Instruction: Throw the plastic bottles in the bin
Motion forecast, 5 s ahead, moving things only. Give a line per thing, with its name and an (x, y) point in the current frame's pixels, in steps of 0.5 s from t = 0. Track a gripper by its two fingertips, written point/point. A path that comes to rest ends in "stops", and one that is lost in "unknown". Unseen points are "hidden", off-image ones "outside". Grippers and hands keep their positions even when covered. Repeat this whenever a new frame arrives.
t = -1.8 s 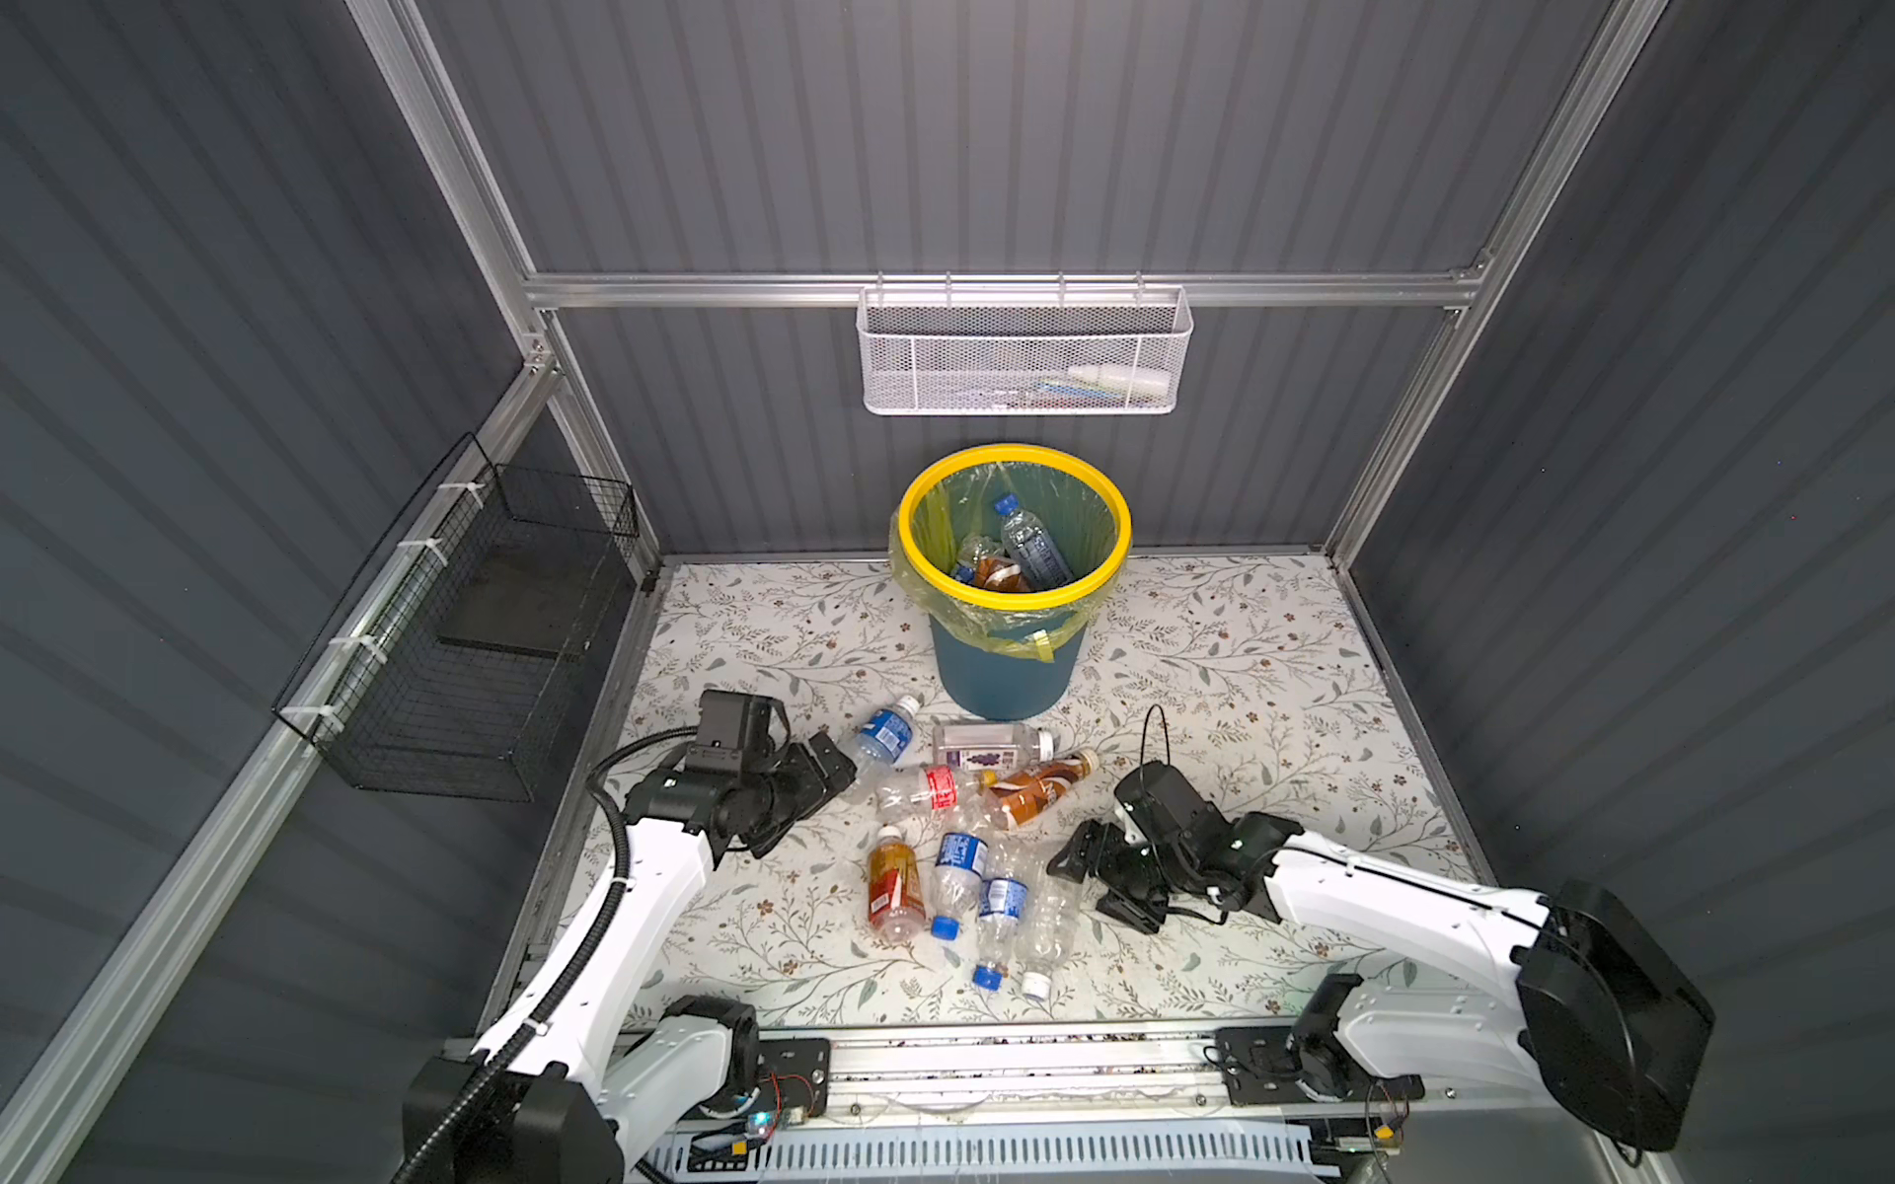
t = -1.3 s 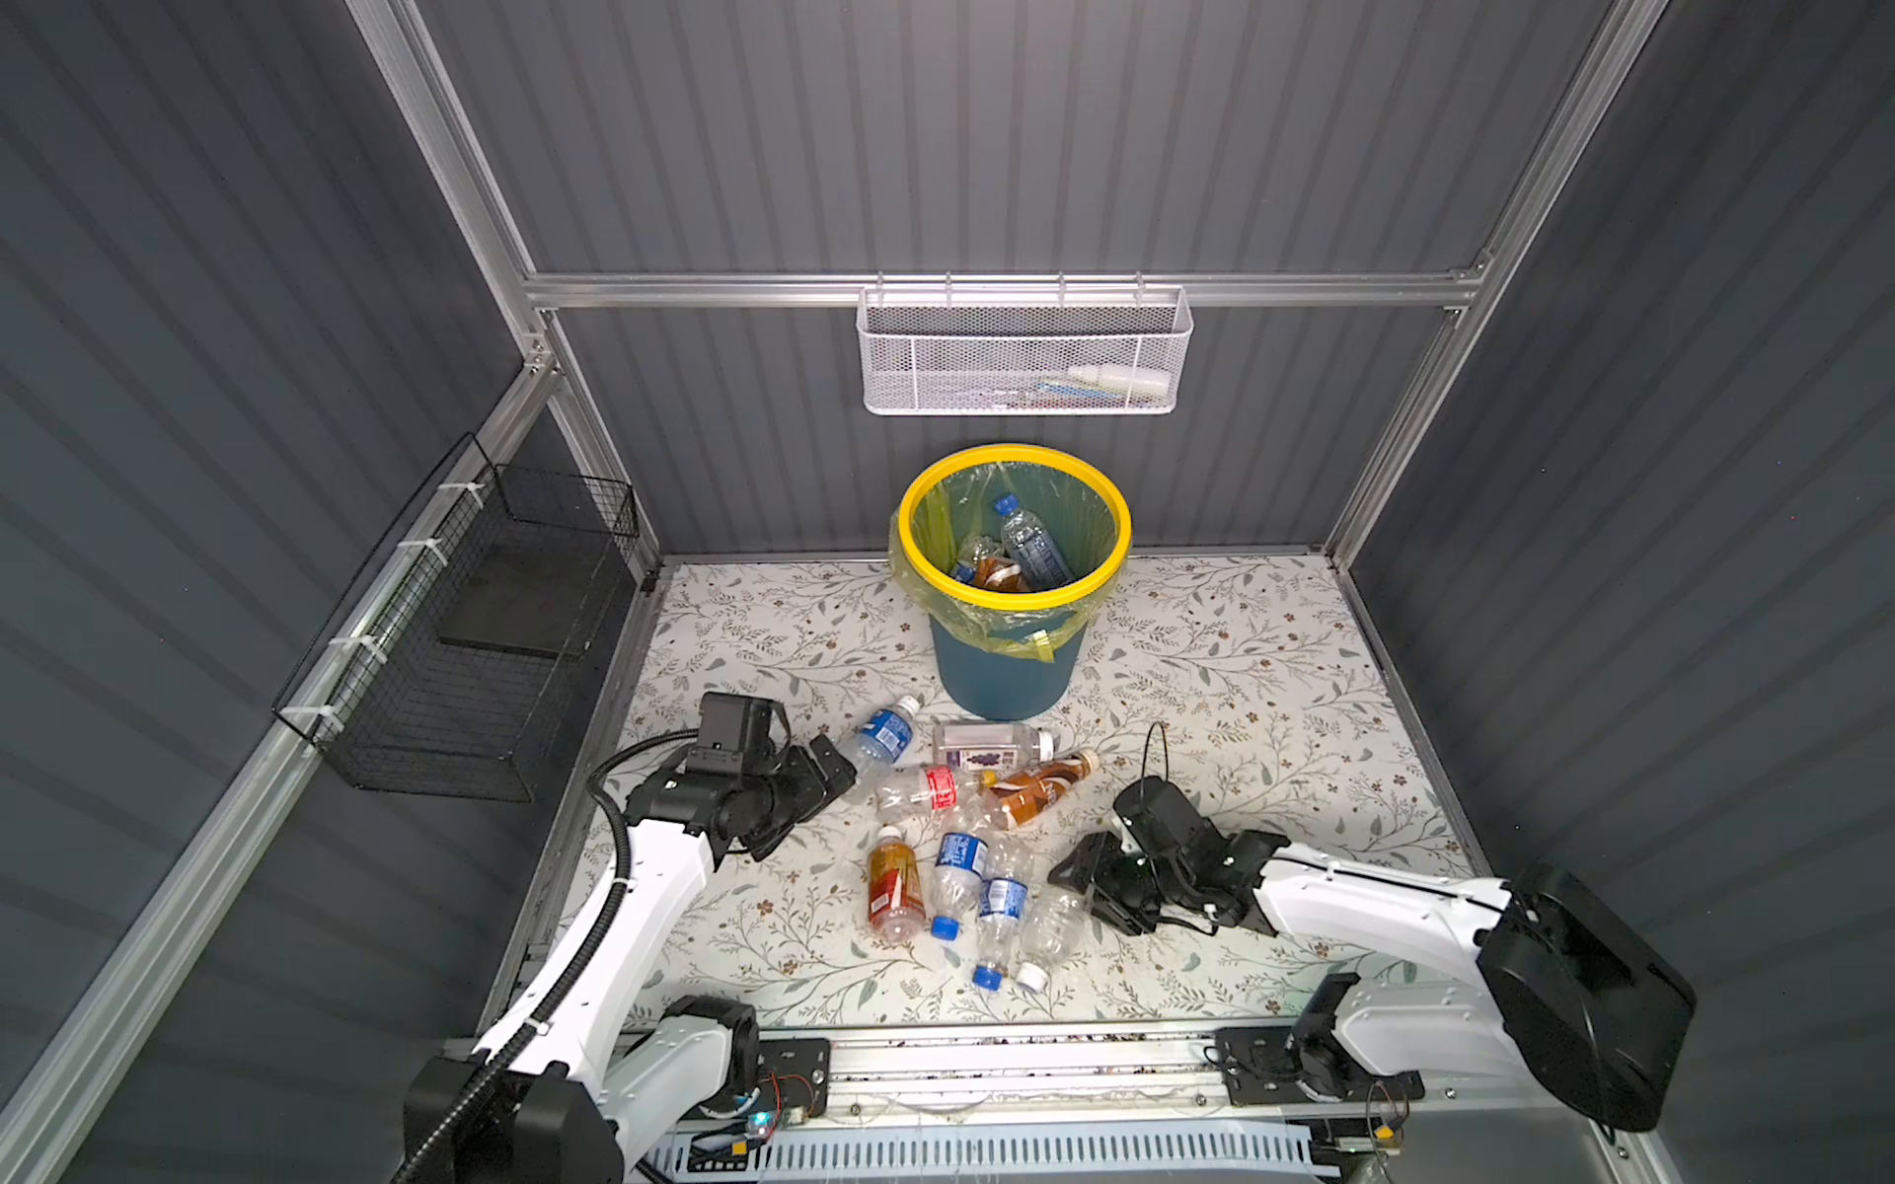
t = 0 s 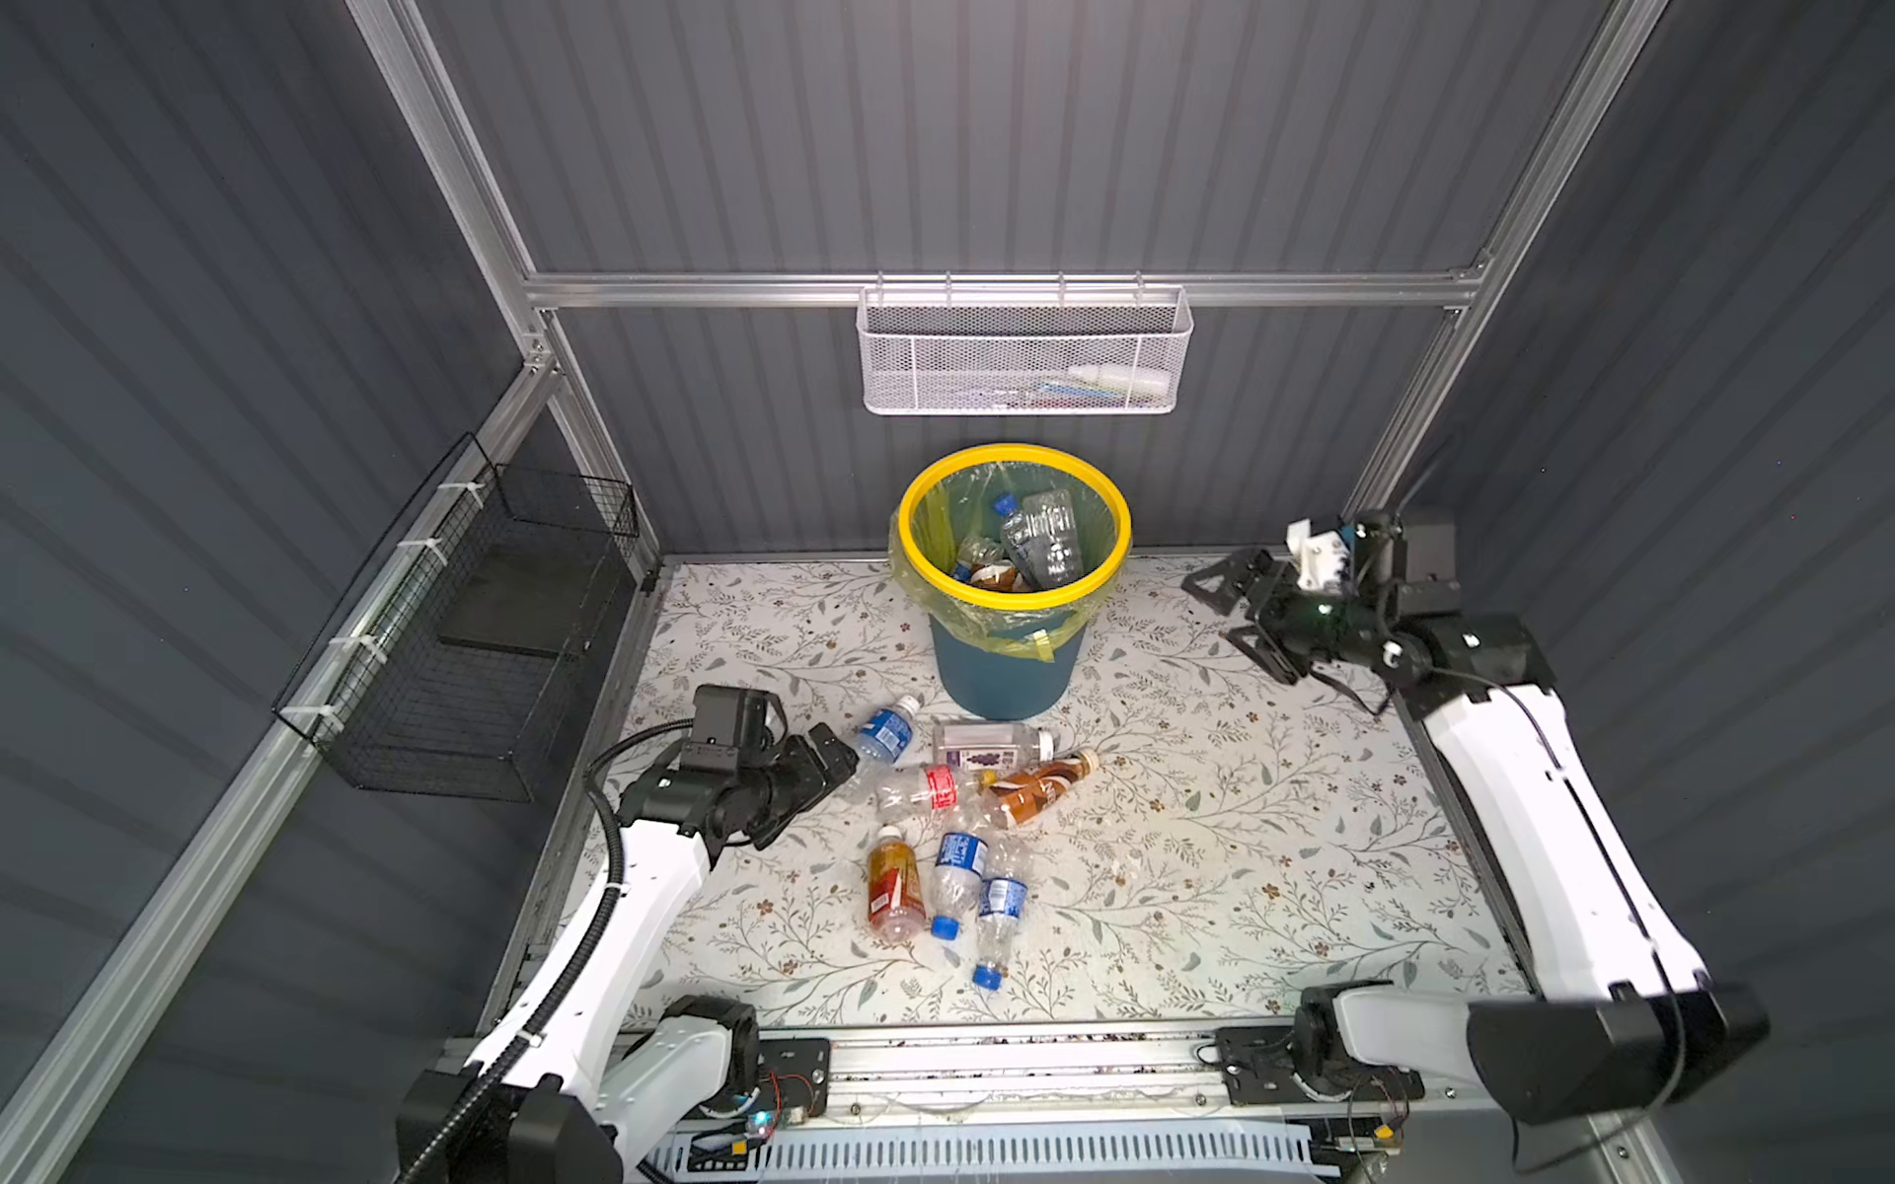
amber bottle with red label: (891, 885) (891, 885) (891, 885) (881, 897) (872, 856) (975, 615) (1038, 498) (1014, 537) (999, 552) stops
left gripper: (823, 728)/(856, 764) (828, 756)/(861, 792) (870, 797)/(894, 837) (872, 874)/(900, 871) (854, 868)/(892, 836) (910, 582)/(946, 590) (862, 516)/(896, 552) (813, 645)/(847, 680) (822, 699)/(853, 736) stops
right gripper: (1184, 583)/(1229, 636) (1173, 756)/(1220, 807) (1166, 776)/(1209, 827) (1164, 776)/(1203, 824) (1164, 774)/(1202, 821) (1173, 748)/(1213, 797) (1173, 745)/(1216, 794) (1123, 780)/(1171, 823) (1051, 823)/(1103, 859) (1004, 855)/(1051, 888) (1028, 868)/(1068, 899)

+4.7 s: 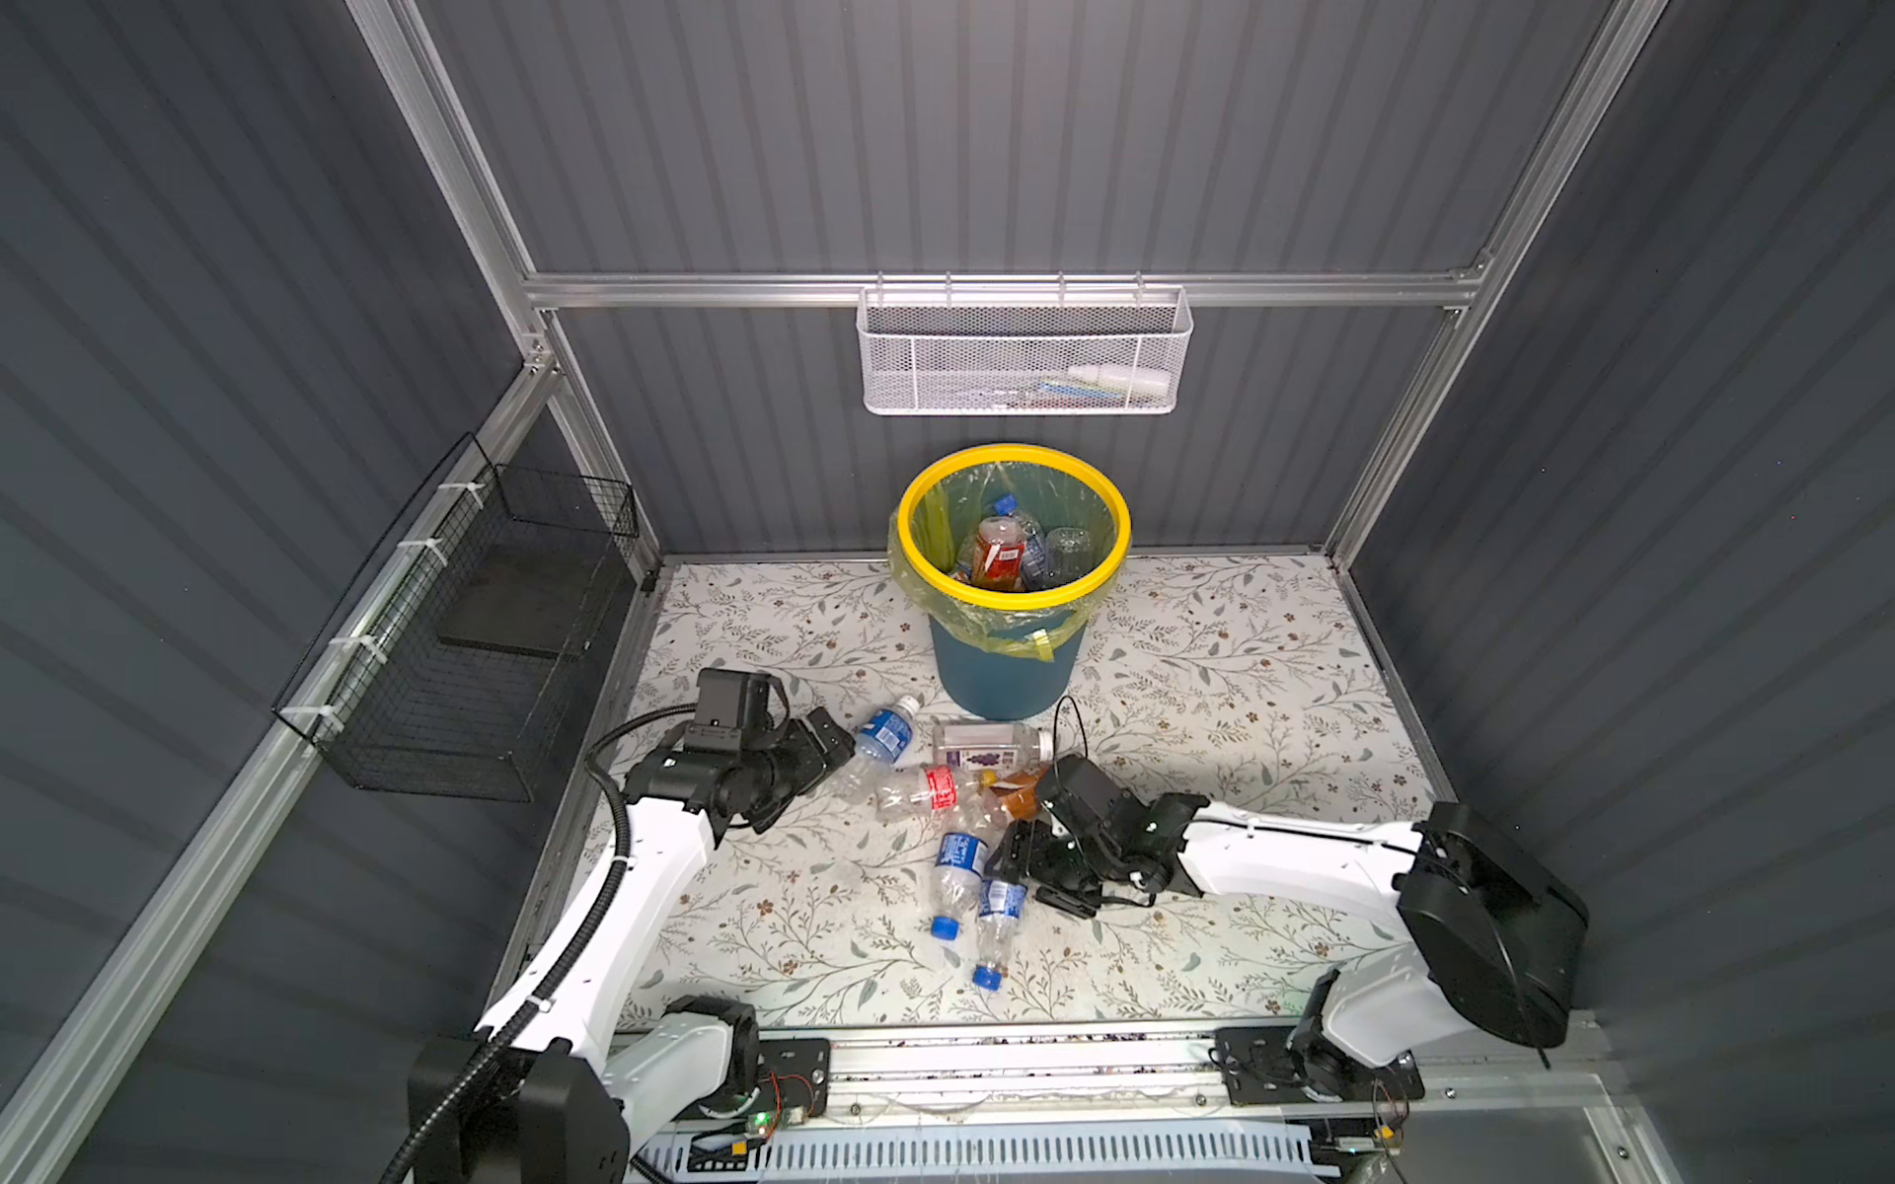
blue-capped water bottle: (1001, 915) (1051, 912) (1081, 726) (1110, 540) (1050, 543) (1033, 554) stops
blue-capped water bottle: (959, 870) (959, 870) (959, 870) (959, 870) (959, 870) (959, 870) (959, 872) (959, 872) (935, 889) (879, 922) (958, 625)
left gripper: (823, 710)/(853, 749) (823, 713)/(853, 752) (822, 713)/(851, 752) (820, 713)/(850, 752) (818, 713)/(850, 754) (829, 739)/(862, 776) (905, 785)/(928, 826) (950, 837)/(979, 849) (919, 879)/(959, 861) (859, 916)/(903, 890) (918, 540)/(958, 561)
right gripper: (992, 864)/(1036, 897) (1045, 870)/(1084, 900) (1094, 674)/(1131, 717) (1142, 477)/(1178, 534) (1192, 585)/(1239, 637) (1171, 749)/(1217, 797) (1160, 781)/(1201, 829) (1158, 781)/(1196, 829) (1158, 781)/(1194, 827) (1158, 779)/(1193, 823) (1160, 761)/(1198, 804)

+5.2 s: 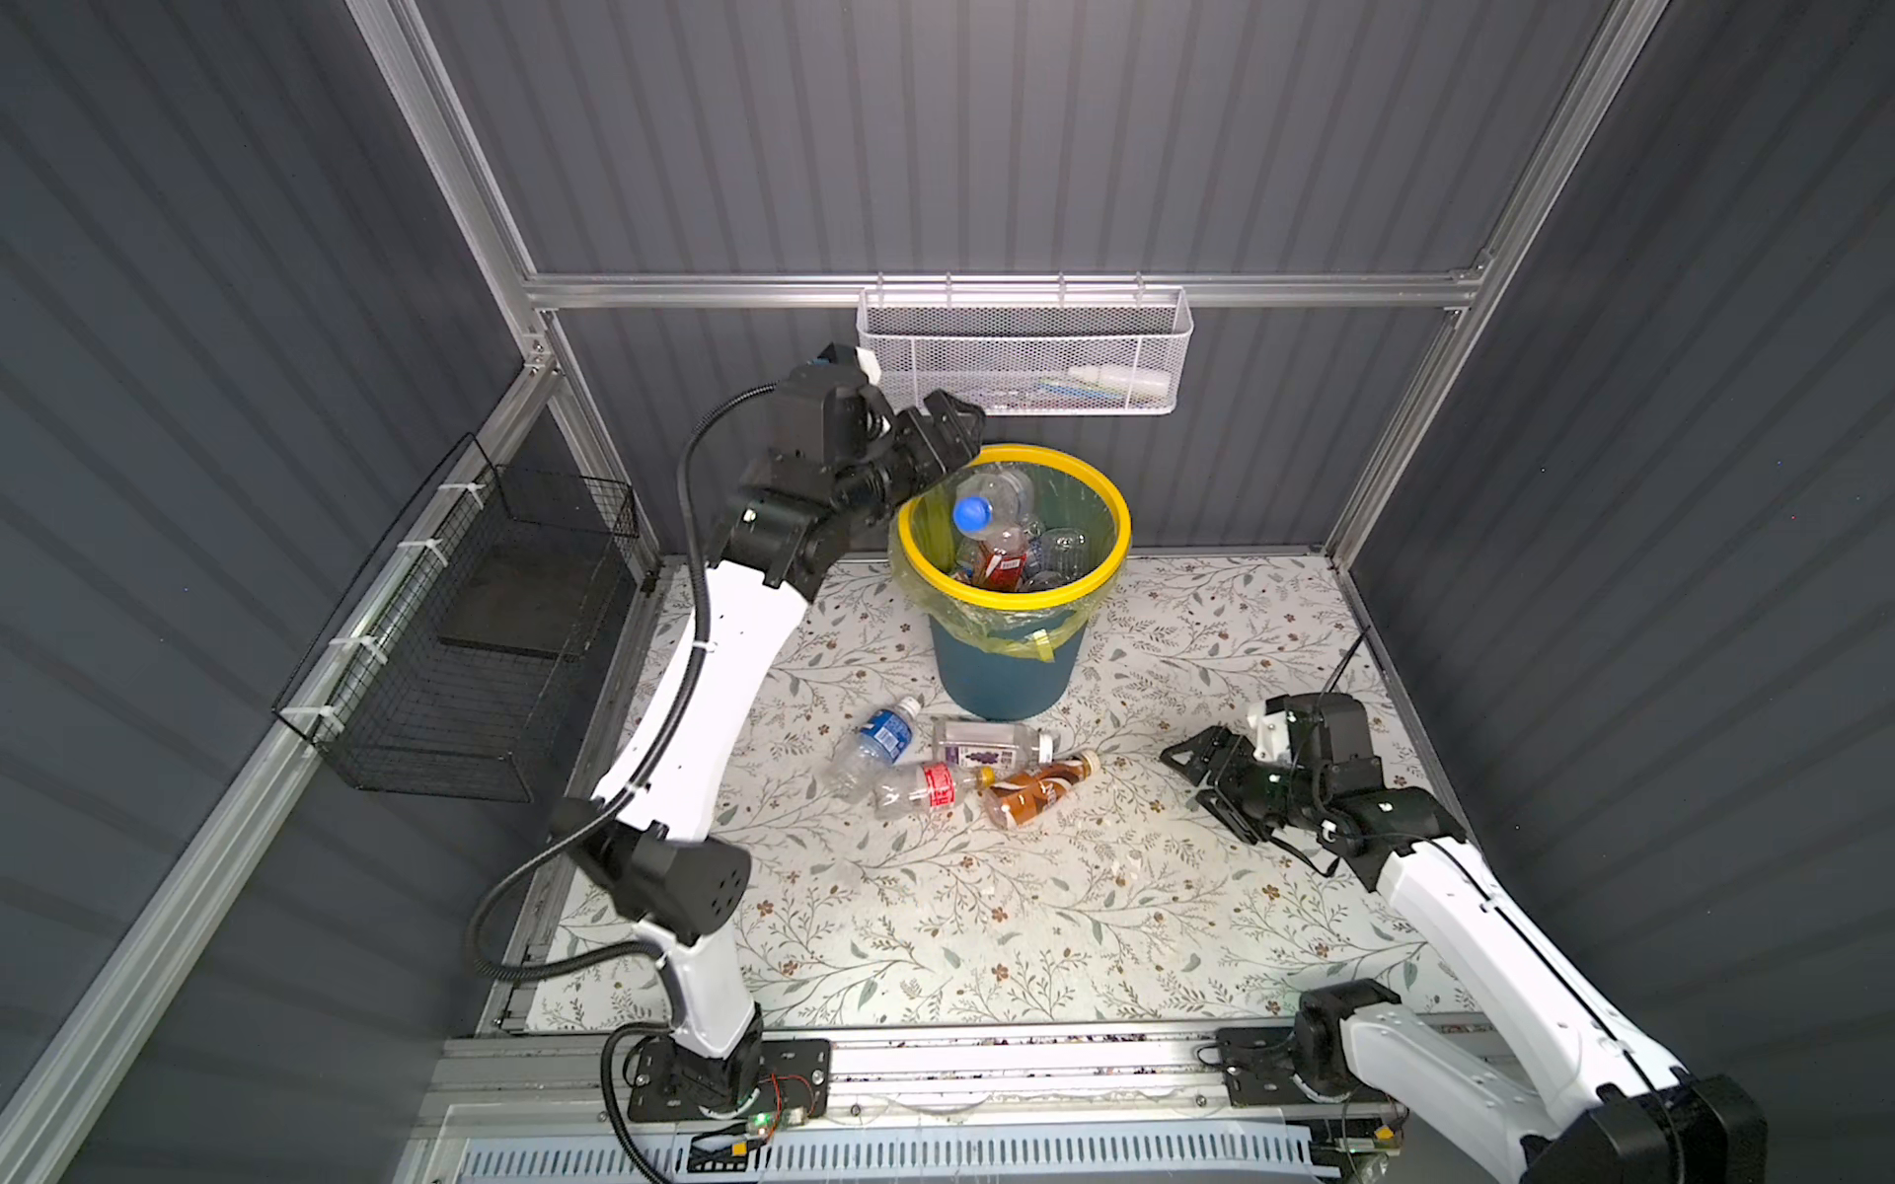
blue-capped water bottle: (992, 509) (973, 556) (968, 568) stops
brown coffee bottle: (1036, 790) (1036, 790) (1036, 790) (1036, 790) (1031, 788) (1050, 798) (1148, 836) (1222, 863) (1230, 797) (1170, 445) (1106, 473)
left gripper: (944, 394)/(983, 432) (825, 511)/(861, 544) (798, 604)/(834, 636) (805, 668)/(838, 700) (808, 675)/(841, 708) (808, 678)/(841, 710) (809, 679)/(841, 712) (811, 684)/(841, 720) stops
right gripper: (1161, 755)/(1199, 796) (1151, 762)/(1190, 803) (1103, 758)/(1140, 803) (1040, 749)/(1076, 799) (1021, 746)/(1053, 796) (1029, 773)/(1060, 817) (1128, 815)/(1161, 857) (1191, 844)/(1226, 884) (1204, 790)/(1236, 828) (1155, 462)/(1188, 515) (1159, 599)/(1196, 648)

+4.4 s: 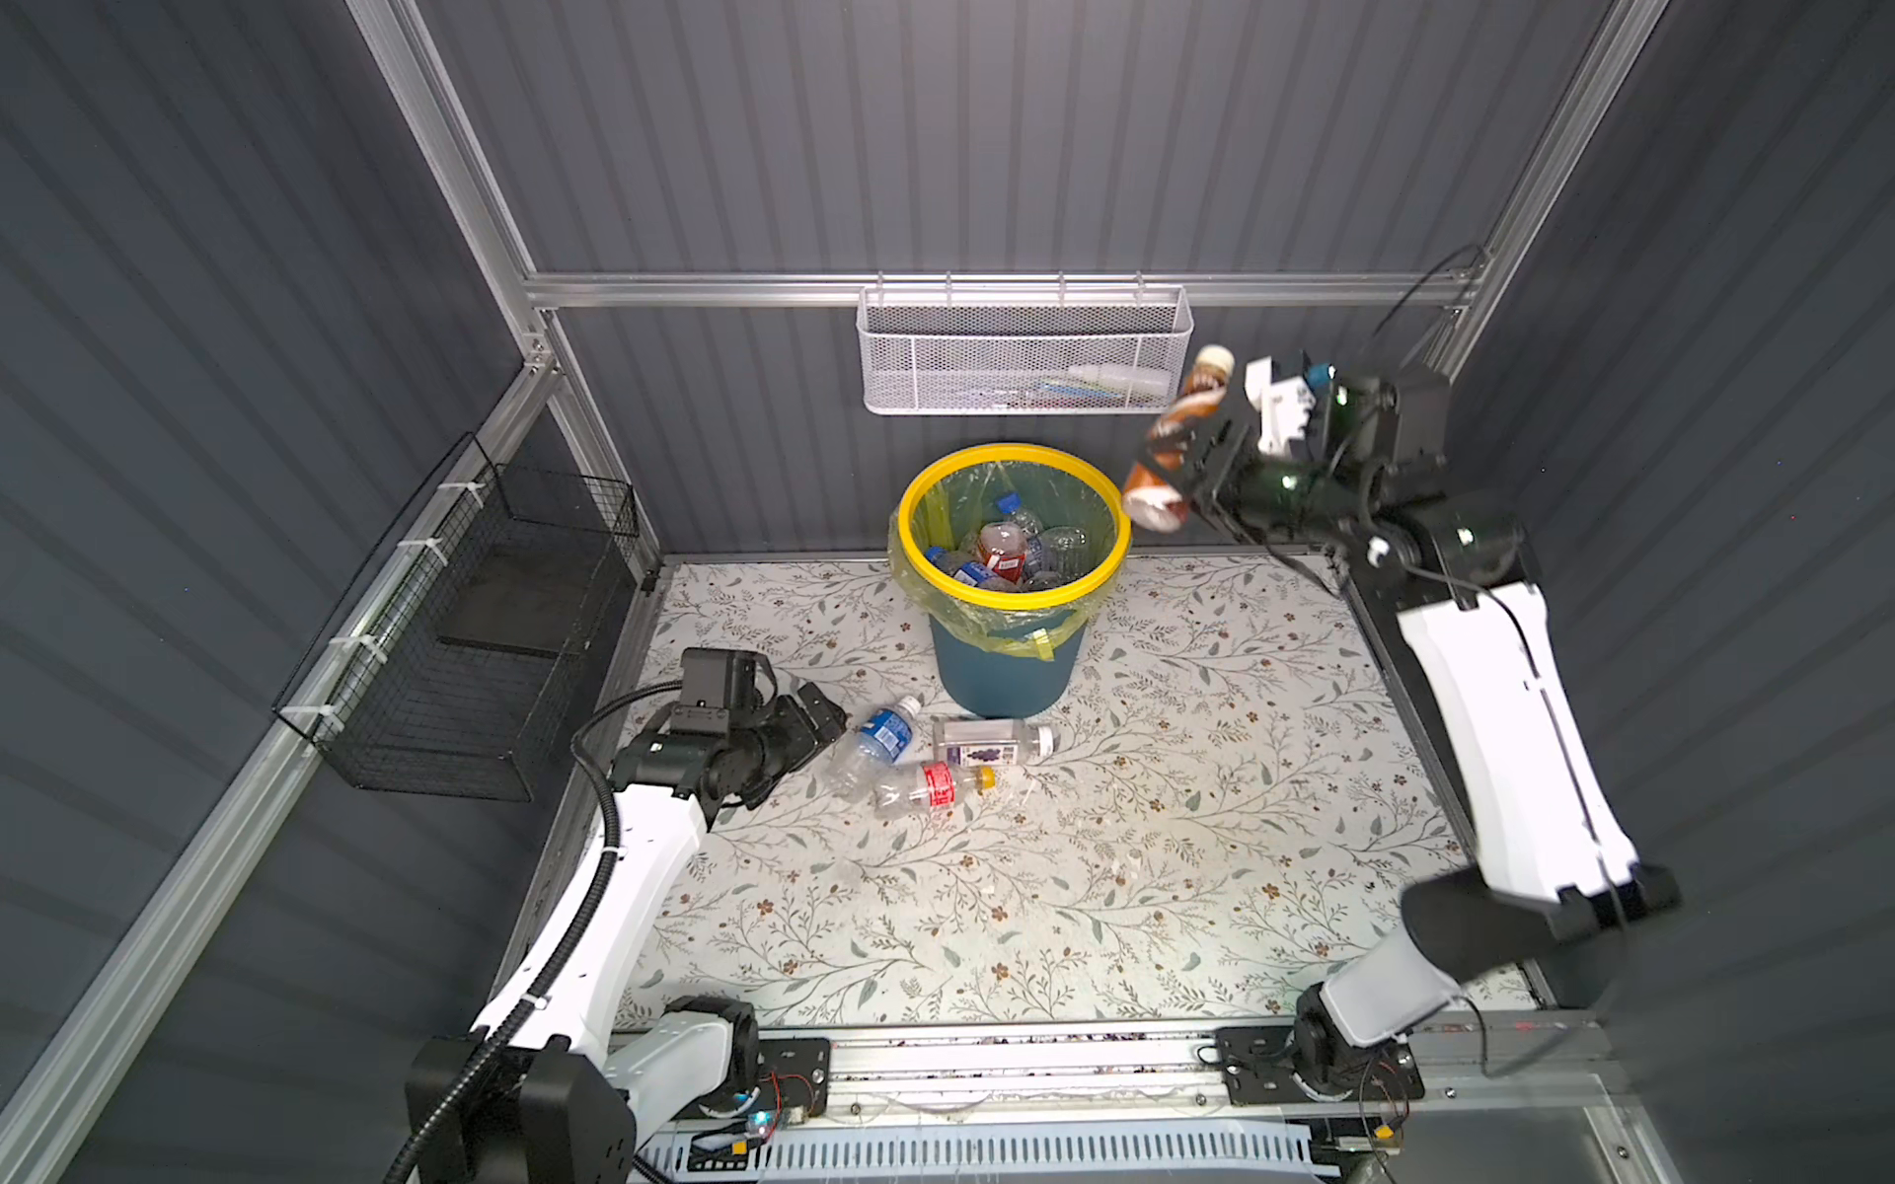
brown coffee bottle: (1179, 441) (1114, 469) (1050, 498) (1024, 509) stops
white-capped blue-label bottle: (873, 746) (873, 746) (873, 746) (869, 749) (845, 758) (813, 807) (806, 851) (811, 844) (832, 707) (992, 494) (951, 527)
left gripper: (814, 684)/(844, 719) (823, 681)/(851, 717) (831, 679)/(859, 714) (877, 680)/(894, 722) (871, 712)/(886, 753) (836, 761)/(854, 802) (835, 797)/(856, 836) (817, 787)/(844, 829) (823, 666)/(841, 713) (915, 429)/(944, 471) (785, 601)/(823, 633)
right gripper: (1155, 444)/(1187, 497) (1159, 581)/(1195, 630) (1162, 718)/(1202, 764) (1158, 771)/(1199, 818) (1158, 776)/(1199, 820) (1156, 776)/(1196, 819) (1152, 775)/(1193, 816) (1155, 773)/(1193, 814) (1158, 776)/(1196, 817) (1181, 761)/(1220, 802) (1161, 781)/(1202, 826)

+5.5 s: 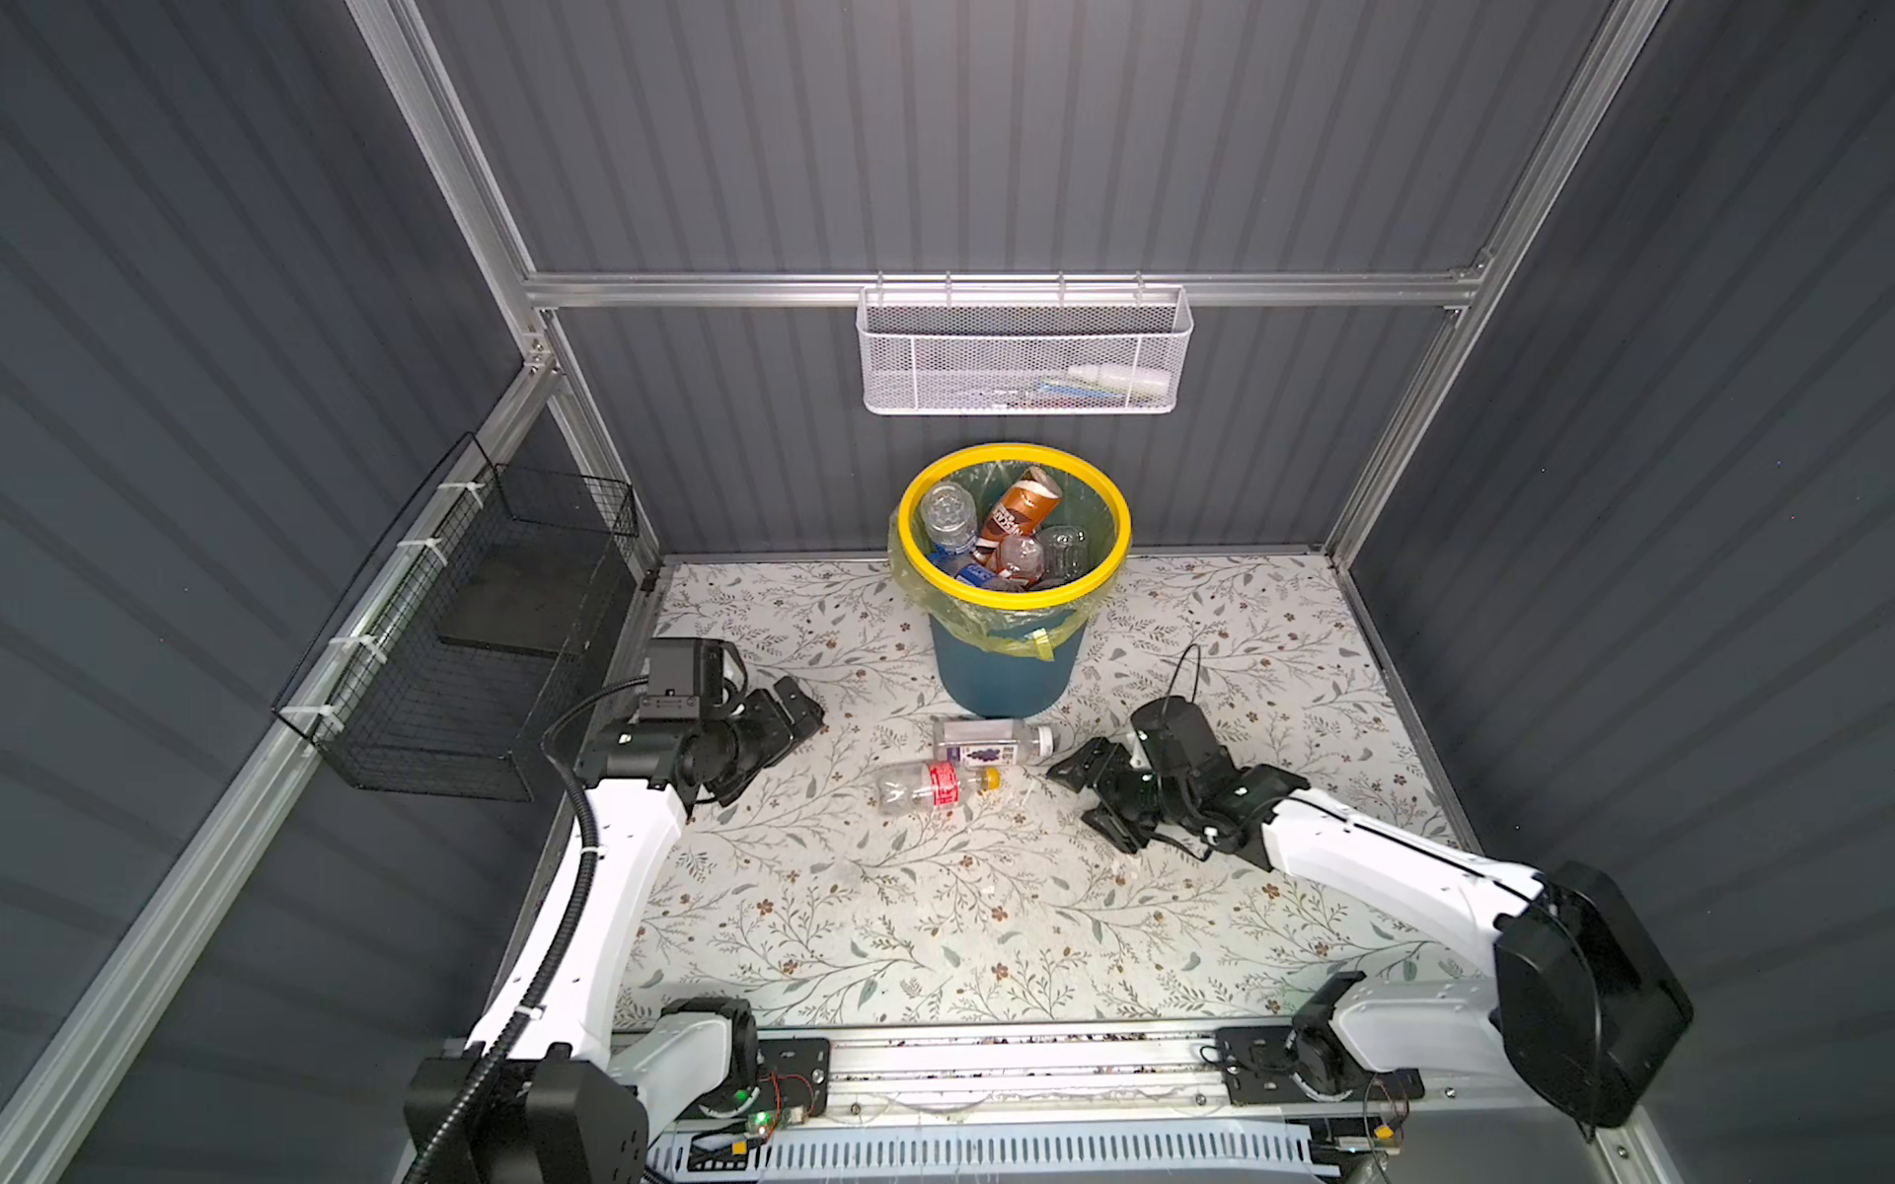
yellow-capped red-label clear bottle: (936, 784) (936, 784) (927, 773) (927, 770) (927, 764) (927, 764) (927, 764) (927, 764) (936, 773) (971, 802) (965, 796)
left gripper: (791, 681)/(823, 716) (770, 687)/(802, 725) (767, 699)/(800, 740) (767, 699)/(800, 740) (770, 701)/(800, 740) (775, 697)/(804, 735) (782, 699)/(814, 734) (832, 693)/(859, 734) (871, 710)/(888, 749) (927, 781)/(944, 826) (876, 752)/(900, 787)
right gripper: (1048, 773)/(1087, 820) (939, 743)/(968, 796) (915, 740)/(947, 793) (915, 746)/(944, 793) (954, 776)/(989, 821) (971, 769)/(982, 806) (983, 767)/(986, 802) (1027, 784)/(1036, 817) (1060, 790)/(1072, 823) (1045, 802)/(1057, 832) (992, 770)/(998, 808)

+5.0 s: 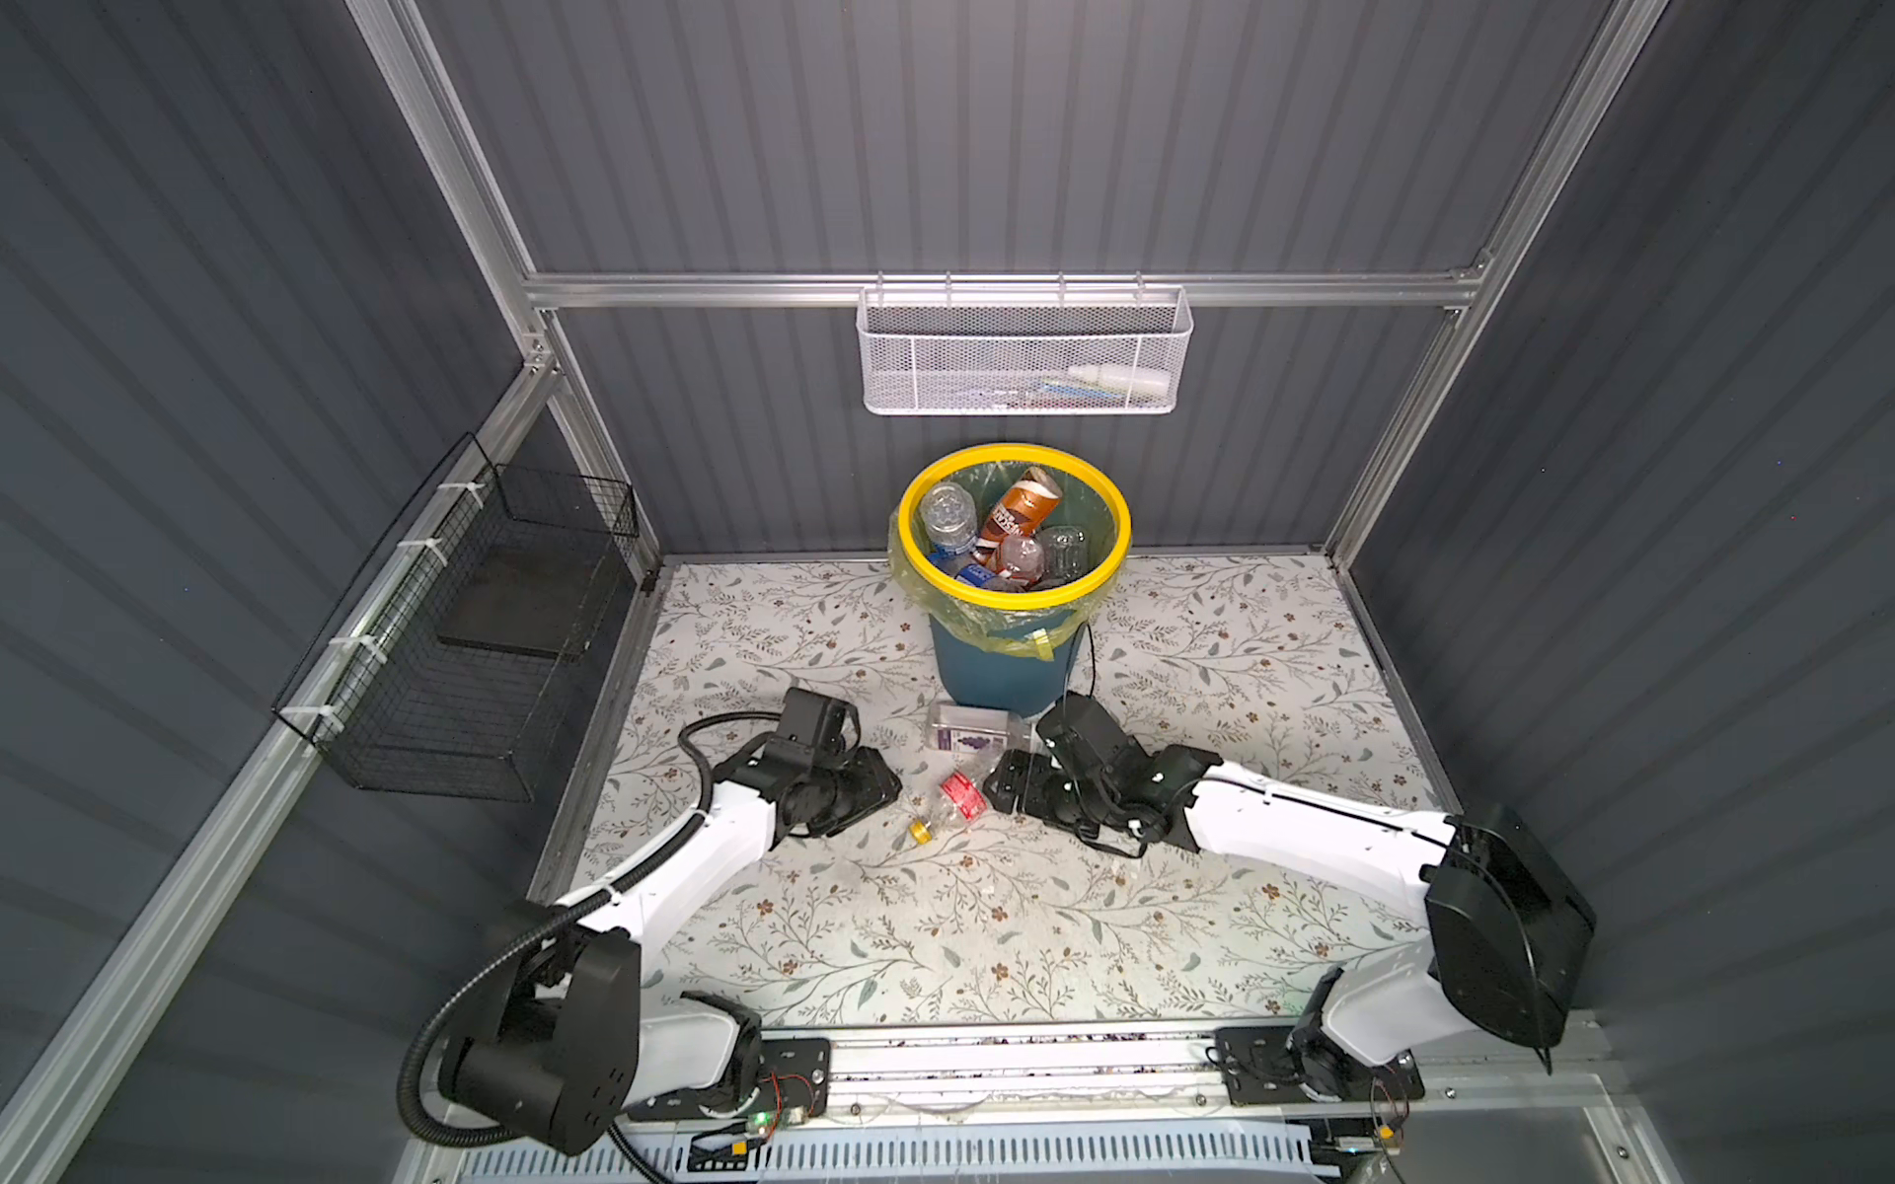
yellow-capped red-label clear bottle: (965, 796) (965, 796) (985, 801) (1061, 809) (1151, 817) (1142, 609) (1066, 548) stops
left gripper: (876, 752)/(900, 787) (864, 746)/(885, 784) (860, 746)/(880, 784) (860, 738)/(881, 778) (861, 729)/(882, 770) (864, 711)/(884, 750) (858, 699)/(883, 734) (851, 700)/(878, 736) stops
right gripper: (992, 770)/(998, 808) (962, 764)/(992, 796) (982, 778)/(1009, 814) (1055, 784)/(1085, 820) (1141, 786)/(1175, 824) (1137, 562)/(1172, 603) (1129, 545)/(1167, 595) (1115, 655)/(1153, 702) (1068, 688)/(1083, 746) (1027, 705)/(1025, 770) (1007, 696)/(1001, 758)

